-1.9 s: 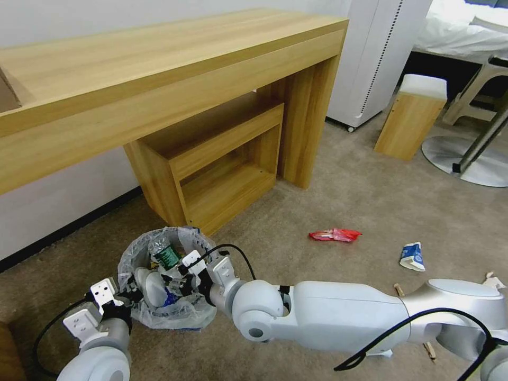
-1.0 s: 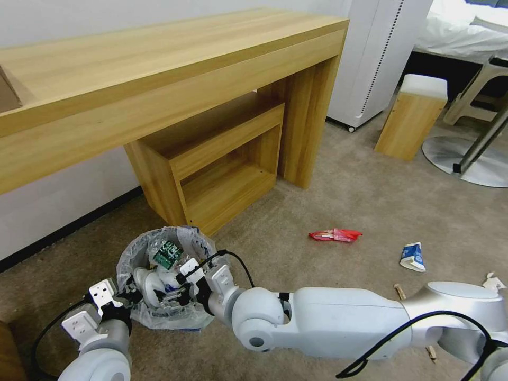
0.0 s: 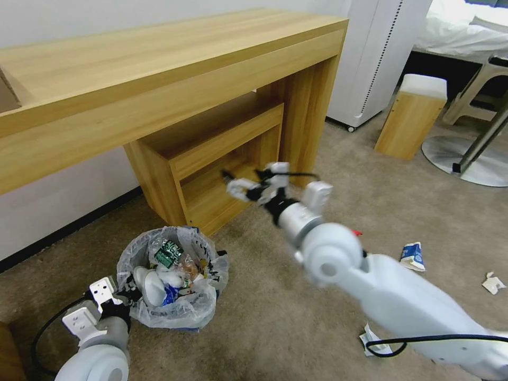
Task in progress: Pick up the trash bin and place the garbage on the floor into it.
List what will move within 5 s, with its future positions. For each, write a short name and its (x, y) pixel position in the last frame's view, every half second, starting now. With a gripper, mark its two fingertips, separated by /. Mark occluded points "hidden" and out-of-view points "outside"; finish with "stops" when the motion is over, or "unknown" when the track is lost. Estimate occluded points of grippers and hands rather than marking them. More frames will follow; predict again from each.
crumpled pale blue tissue: (375, 343) (375, 343) (375, 343) (375, 343) (375, 343) (375, 343) (375, 343) (374, 342) (350, 314) (321, 279) (281, 253)
robot's right gripper: (266, 167)/(233, 165) (334, 162)/(305, 150) (380, 261)/(347, 248) (401, 313)/(363, 311) (416, 329)/(382, 339) (396, 329)/(369, 343) (393, 336)/(366, 350) (383, 340)/(367, 348) (369, 334)/(367, 334) (330, 274)/(330, 274) (274, 246)/(274, 247)

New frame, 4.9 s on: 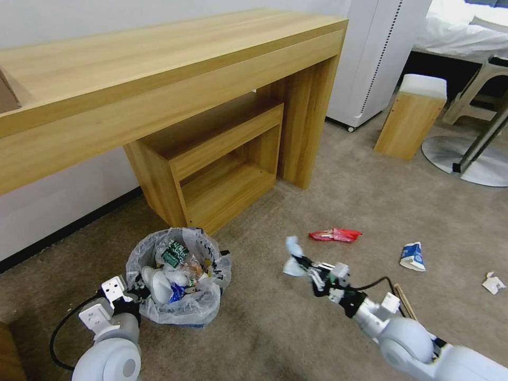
trash bin with plastic liner: (179, 277) (180, 275) (175, 275) (175, 274) (174, 273) (173, 274) (172, 274) (168, 276) (173, 280) (177, 284) (176, 286)
crumpled pale blue tissue: (294, 257) (227, 234) (183, 248) (172, 265) (165, 279) (167, 279) (169, 280) (168, 282) (173, 286) (176, 290) (176, 292)
red plastic wrapper: (336, 235) (336, 235) (336, 235) (336, 235) (336, 235) (336, 235) (336, 235) hidden (336, 235) (332, 234) (315, 230)
robot's left gripper: (140, 277)/(141, 277) (141, 274)/(141, 274) (138, 274)/(139, 274) (136, 275)/(137, 275) (137, 274)/(137, 274) (137, 274)/(138, 274) (134, 275)/(134, 274) (127, 277)/(128, 276) (134, 279)/(134, 279) (137, 282)/(138, 282) (135, 285)/(135, 285)
robot's right gripper: (285, 253)/(285, 253) (218, 234)/(218, 234) (183, 248)/(183, 248) (175, 262)/(174, 262) (168, 275)/(168, 275) (175, 265)/(161, 276) (195, 202)/(164, 219) (316, 110)/(285, 104) (382, 161)/(348, 154) (392, 187)/(357, 179) (396, 197)/(360, 189)

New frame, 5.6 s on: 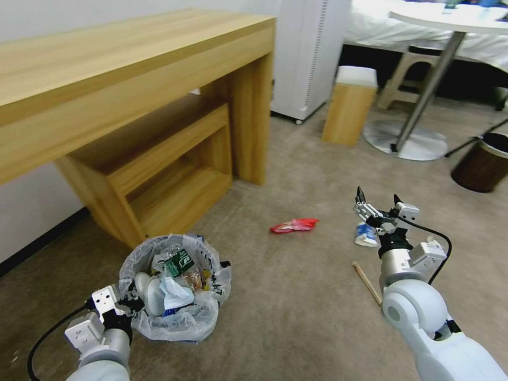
red plastic wrapper: (294, 225) (278, 223) (278, 223) (278, 225) (279, 233) (279, 237) (279, 237) (274, 237) (267, 237) (261, 238) (259, 245)
robot's right gripper: (395, 196)/(359, 188) (393, 196)/(357, 188) (386, 195)/(351, 188) (383, 197)/(348, 191) (383, 198)/(348, 192) (382, 198)/(348, 191) (385, 201)/(350, 194) stops

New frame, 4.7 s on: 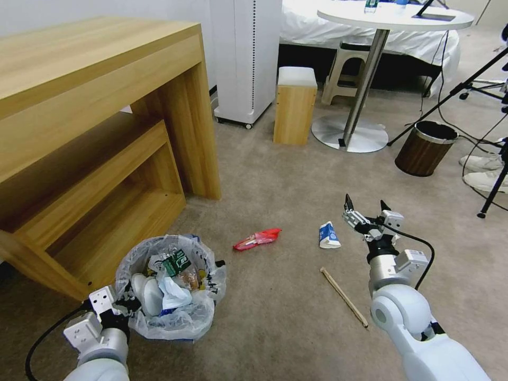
red plastic wrapper: (258, 239) (260, 248) (260, 258) (260, 265) (259, 269) stops
robot's left gripper: (129, 285)/(130, 285) (129, 285)/(130, 284) (131, 284)/(131, 283) (131, 283)/(132, 283) (132, 283)/(133, 283) (135, 287)/(135, 287) (138, 289)/(138, 289) stops
robot's right gripper: (382, 202)/(348, 196) (382, 203)/(347, 197) (382, 203)/(347, 197) (381, 202)/(347, 195) (379, 203)/(346, 196) (333, 223)/(312, 205) (312, 233)/(298, 211) (295, 250)/(280, 230) (277, 267)/(262, 249) (281, 270)/(269, 257) (280, 268)/(274, 262)

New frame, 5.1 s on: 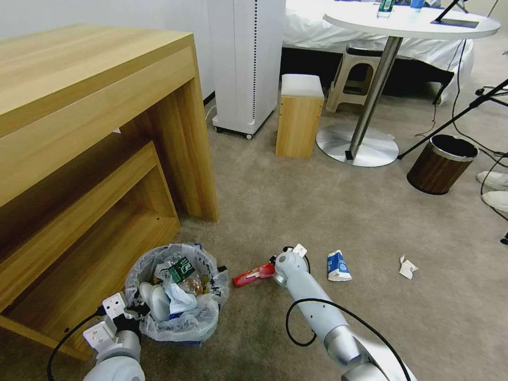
clear plastic bottle with green label: (182, 270) (182, 270) (182, 269) (185, 268) (185, 265) (185, 263) (184, 260) (189, 260) stops
red plastic wrapper: (260, 273) (264, 282) (273, 277) (277, 244) (243, 235) (200, 235) (157, 234) (161, 263) (163, 277) (164, 282) (165, 288)
robot's right gripper: (280, 268)/(275, 262) (270, 262)/(270, 261) (276, 260)/(276, 260) (277, 221)/(277, 221) (247, 207)/(247, 207) (178, 216)/(178, 216) (143, 242)/(143, 242) (147, 276)/(146, 276) (159, 281)/(159, 282) (169, 264)/(154, 282) (204, 206)/(175, 223)

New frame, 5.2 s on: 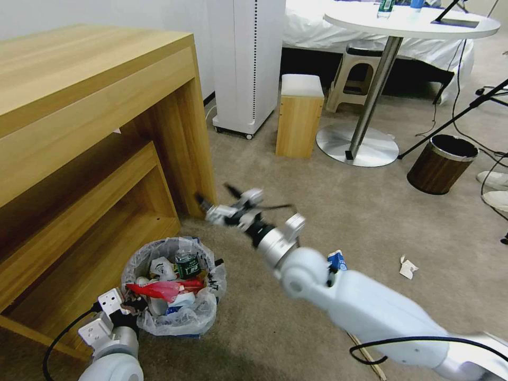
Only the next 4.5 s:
robot's right gripper: (235, 179)/(206, 187) (313, 157)/(287, 150) (351, 212)/(322, 215) (358, 259)/(330, 269) (370, 292)/(344, 307) (371, 314)/(348, 333) (376, 330)/(356, 349) (376, 326)/(358, 345) (369, 326)/(351, 344) (369, 328)/(355, 343)

